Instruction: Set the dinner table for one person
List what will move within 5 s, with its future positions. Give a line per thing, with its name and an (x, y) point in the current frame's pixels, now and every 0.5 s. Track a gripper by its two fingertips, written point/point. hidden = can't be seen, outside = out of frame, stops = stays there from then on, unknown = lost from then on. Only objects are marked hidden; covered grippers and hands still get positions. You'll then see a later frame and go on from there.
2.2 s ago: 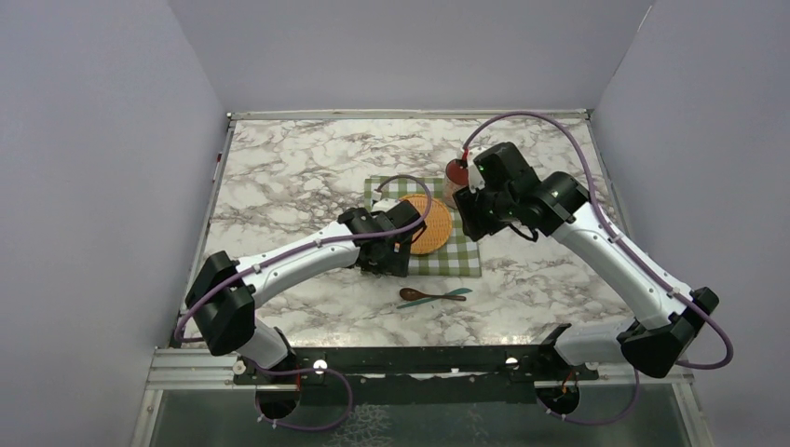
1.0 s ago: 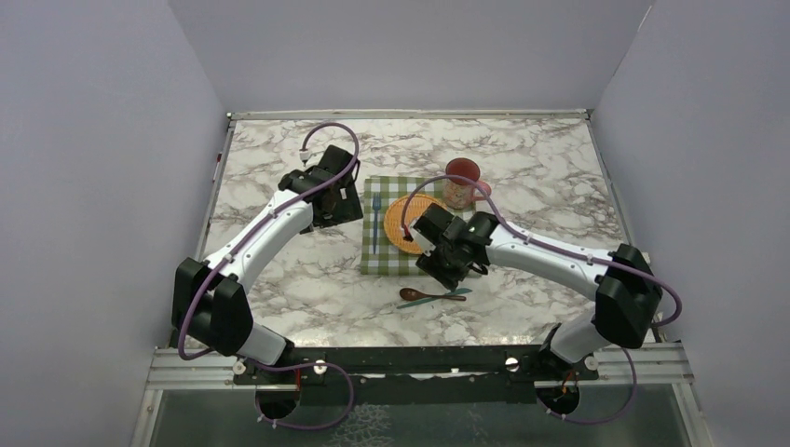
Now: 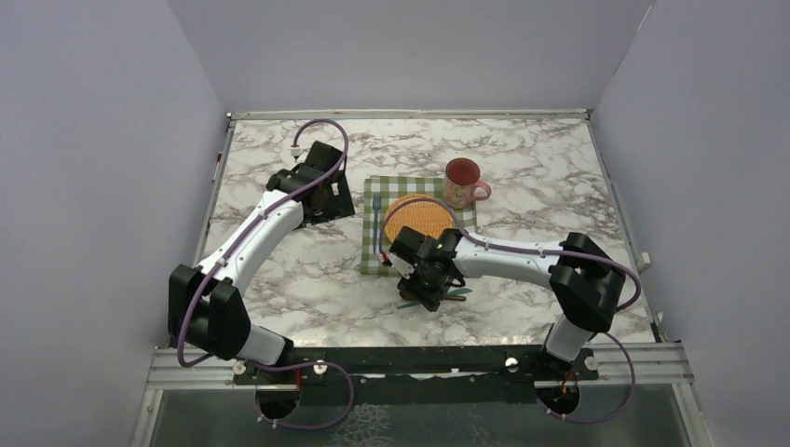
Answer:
brown wooden spoon: (432, 295) (432, 295) (432, 295) (437, 296) (438, 296) (439, 296) (451, 284) (460, 265) (463, 246) (465, 240) (460, 235)
robot's right gripper: (429, 308)/(436, 295) (426, 304)/(433, 293) (426, 301)/(431, 292) (430, 297)/(433, 292) (433, 297)/(435, 294) (435, 295)/(435, 295) (441, 287)/(442, 286) (460, 256)/(460, 256) (469, 240)/(469, 240) (465, 238)/(465, 238) (461, 233)/(462, 233)

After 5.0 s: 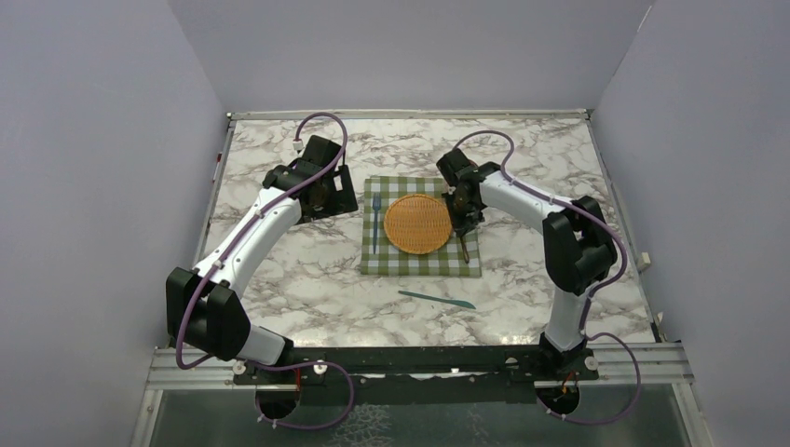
robot's right gripper: (461, 233)/(461, 233) (462, 234)/(463, 234) (462, 235)/(462, 235) (460, 235)/(462, 235) (459, 235)/(463, 235) (460, 236)/(463, 235) (461, 235)/(461, 235) (463, 235)/(463, 235) (461, 235)/(465, 235) (461, 230)/(467, 230) (468, 190)/(475, 190)

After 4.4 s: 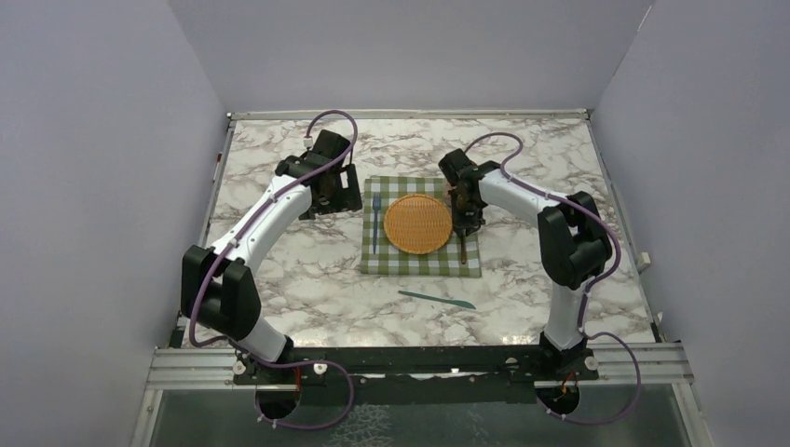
robot's left gripper: (315, 216)/(352, 209) (320, 212)/(356, 205) (332, 197)/(368, 191) (361, 168)/(393, 163) (361, 168)/(394, 164) (361, 169)/(394, 165) (361, 169)/(394, 165) (360, 172)/(393, 168) stops
robot's right gripper: (461, 233)/(467, 233) (466, 196)/(473, 196) (480, 174)/(488, 174) (474, 169)/(481, 169) (475, 175)/(479, 175) (475, 173)/(477, 173) (473, 168)/(475, 168) (473, 164)/(475, 164) (471, 171)/(480, 171) (473, 163)/(482, 163) (478, 144)/(487, 144)

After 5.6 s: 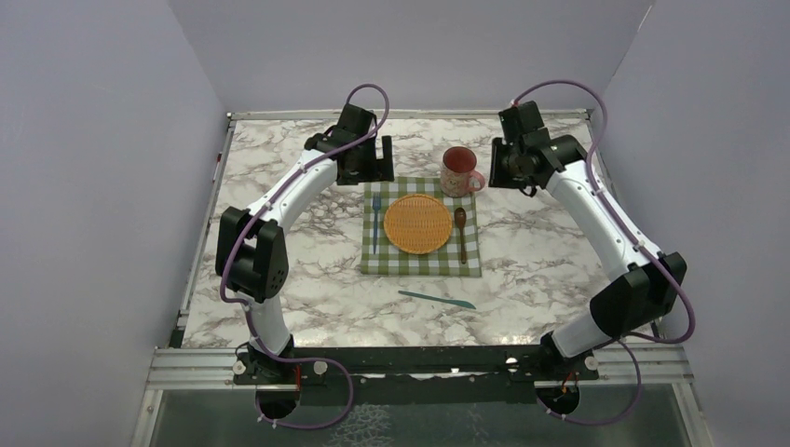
robot's right gripper: (492, 184)/(502, 184) (484, 236)/(492, 236) (474, 246)/(480, 246) (465, 248)/(471, 247) (460, 241)/(465, 241) (460, 236)/(461, 236) stops

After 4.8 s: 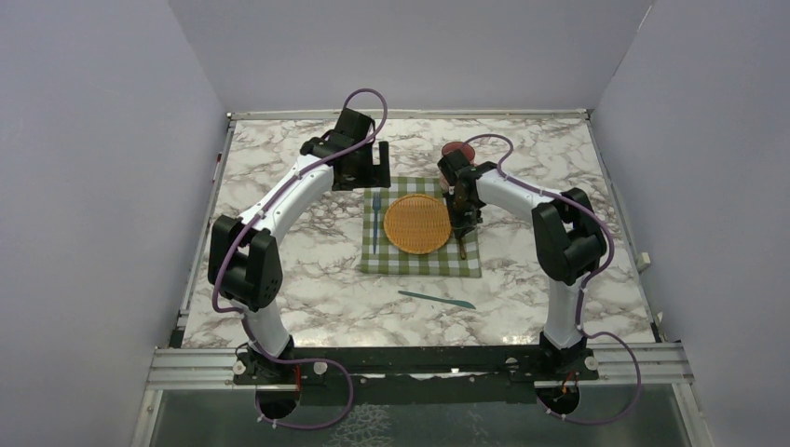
robot's right gripper: (458, 234)/(461, 234) (458, 234)/(464, 233) (471, 225)/(475, 225) (480, 248)/(480, 248) (467, 243)/(471, 244) (459, 245)/(463, 245) (458, 245)/(461, 245) (457, 245)/(459, 245) (458, 245)/(460, 245) stops

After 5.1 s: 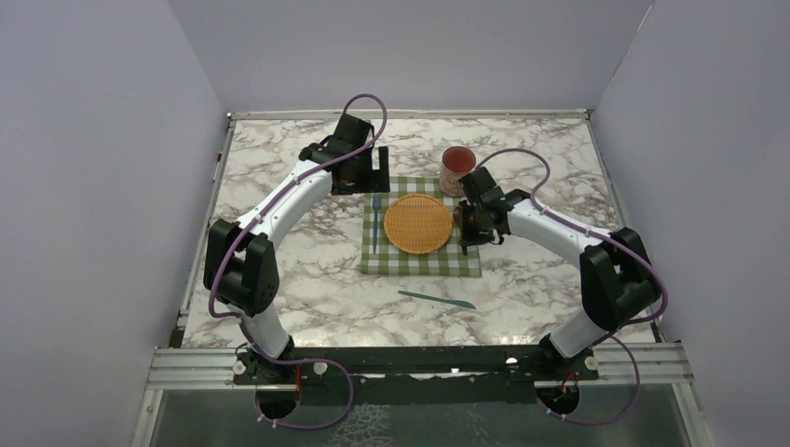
robot's left gripper: (354, 192)/(387, 190) (355, 192)/(388, 190) (355, 193)/(388, 191) (355, 193)/(388, 191) (355, 193)/(388, 191) (359, 195)/(392, 194) (398, 256)/(425, 280) (386, 280)/(407, 310) (395, 276)/(411, 307) (405, 280)/(417, 309) (415, 284)/(424, 307)
robot's right gripper: (462, 242)/(466, 242) (461, 248)/(465, 248) (458, 243)/(462, 243) (456, 241)/(463, 241) (464, 231)/(471, 231) (462, 262)/(469, 261) (474, 267)/(481, 268) (490, 271)/(498, 274) (510, 236)/(518, 240) (518, 235)/(526, 239) (524, 233)/(532, 237)

